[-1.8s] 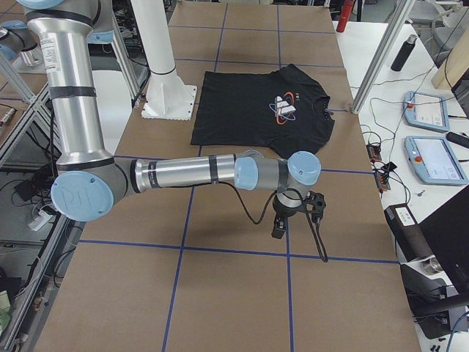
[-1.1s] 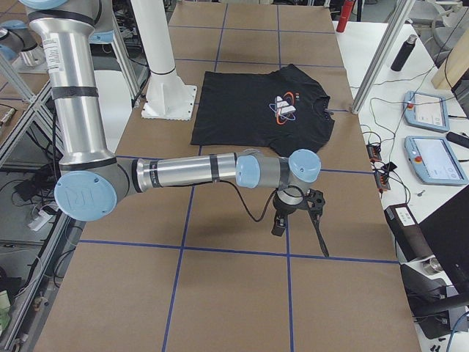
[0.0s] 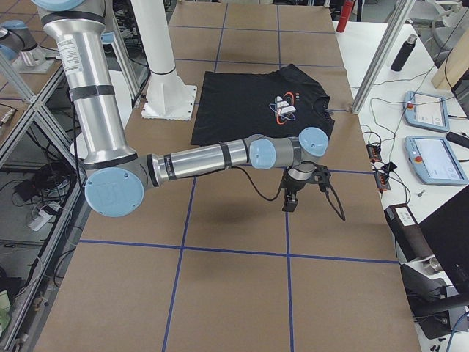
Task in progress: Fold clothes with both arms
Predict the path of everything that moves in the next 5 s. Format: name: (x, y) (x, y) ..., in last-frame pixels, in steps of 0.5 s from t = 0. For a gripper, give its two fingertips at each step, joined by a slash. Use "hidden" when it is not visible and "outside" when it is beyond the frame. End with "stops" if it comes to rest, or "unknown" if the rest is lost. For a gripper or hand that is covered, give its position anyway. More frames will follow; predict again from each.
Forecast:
robot's left gripper: outside outside outside outside outside outside outside outside outside outside (286, 7)/(282, 11)
robot's right gripper: (284, 188)/(285, 209) (296, 173)/(302, 192) (302, 157)/(304, 174) (302, 159)/(302, 176) (299, 158)/(297, 174) (298, 162)/(296, 171) (302, 161)/(302, 161) (300, 129)/(300, 129) (296, 110)/(296, 110) (298, 109)/(297, 112) (299, 94)/(294, 107)

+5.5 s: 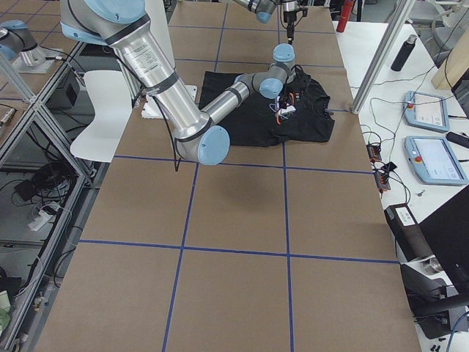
robot's left gripper: (292, 41)/(290, 45) (295, 57)/(294, 61) (295, 61)/(294, 65) (293, 63)/(292, 67) (292, 65)/(291, 66) (293, 63)/(293, 63) (296, 59)/(296, 60) (300, 72)/(300, 72) (300, 79)/(300, 79) (301, 82)/(301, 82) (301, 84)/(302, 85)

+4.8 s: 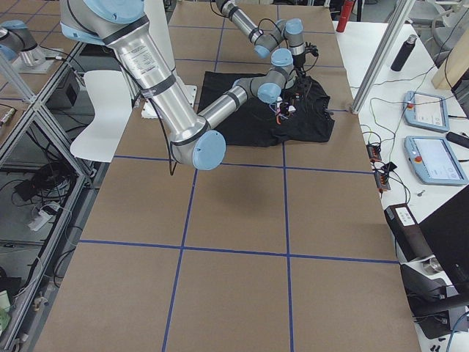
robot's left gripper: (302, 84)/(302, 84) (299, 78)/(302, 82) (281, 60)/(283, 63) (275, 53)/(278, 55) (278, 52)/(280, 53) (281, 50)/(283, 52) stops
robot's right gripper: (293, 100)/(287, 115) (289, 103)/(283, 118) (264, 108)/(255, 123) (223, 121)/(211, 134) (201, 127)/(189, 138) (194, 131)/(182, 142) (193, 132)/(181, 143) (193, 137)/(182, 147) (193, 138)/(184, 147) stops

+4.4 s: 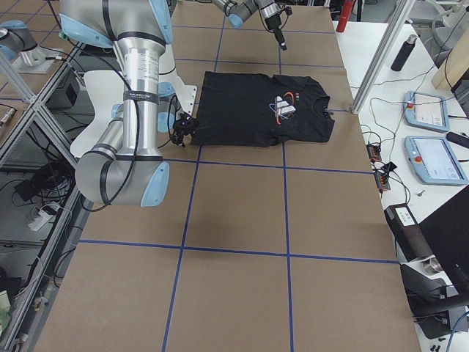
robot's left gripper: (283, 49)/(285, 51) (283, 49)/(285, 51) (283, 48)/(285, 50) (273, 48)/(275, 49) (241, 50)/(245, 51) (218, 61)/(222, 63) (209, 68)/(212, 72) (207, 71)/(210, 75) stops
robot's right gripper: (193, 138)/(184, 147) (193, 139)/(186, 146) (191, 141)/(189, 142) (192, 130)/(192, 130) (192, 126)/(192, 126) (193, 126)/(193, 126) (196, 126)/(196, 126) stops

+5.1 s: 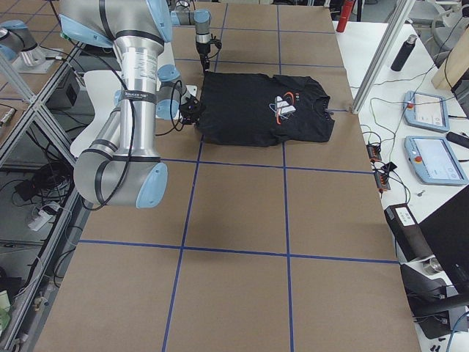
black printed T-shirt: (262, 109) (261, 108) (261, 107) (267, 107) (273, 107) (279, 107) (285, 107) (289, 106) (291, 105) (294, 105) (295, 106)
robot's left gripper: (205, 74)/(207, 76) (205, 73)/(205, 73) (202, 65)/(202, 65) (216, 54)/(216, 54) (244, 48)/(244, 48) (261, 46)/(261, 46) (267, 51)/(267, 51) (280, 51)/(280, 51) (293, 52)/(293, 52) (303, 59)/(304, 59) (307, 62)/(307, 62)
robot's right gripper: (198, 125)/(198, 125) (198, 125)/(198, 125) (198, 119)/(198, 119) (203, 106)/(203, 106) (231, 98)/(231, 98) (268, 108)/(268, 108) (288, 116)/(288, 116) (301, 125)/(301, 125) (306, 130)/(306, 130) (311, 132)/(311, 132) (314, 136)/(314, 136)

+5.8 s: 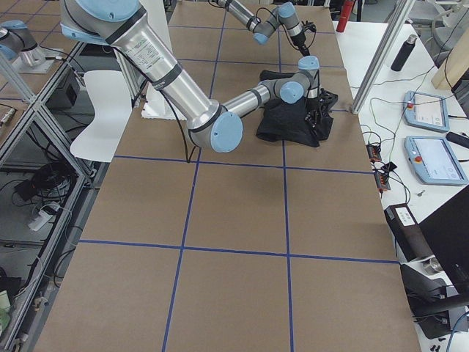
black printed T-shirt: (296, 107) (296, 107) (295, 107) (295, 107) (295, 107) (294, 107) (293, 108) (290, 109) (275, 118) (247, 124) (231, 127)
robot's left gripper: (307, 60)/(309, 63) (306, 59)/(308, 61) (306, 59)/(308, 61) (306, 59)/(308, 61) (306, 59)/(308, 61) (306, 59)/(308, 61) (306, 59)/(308, 61) (306, 59)/(308, 61) (306, 57)/(308, 59) (298, 56)/(300, 58) (282, 59)/(284, 59)
robot's right gripper: (318, 125)/(314, 130) (288, 123)/(280, 131) (271, 127)/(263, 136) (266, 127)/(258, 135) (263, 129)/(257, 135) (260, 133)/(259, 134) (260, 131)/(260, 131) (253, 129)/(253, 129) (231, 129)/(231, 129) (190, 123)/(190, 123) (170, 119)/(170, 119)

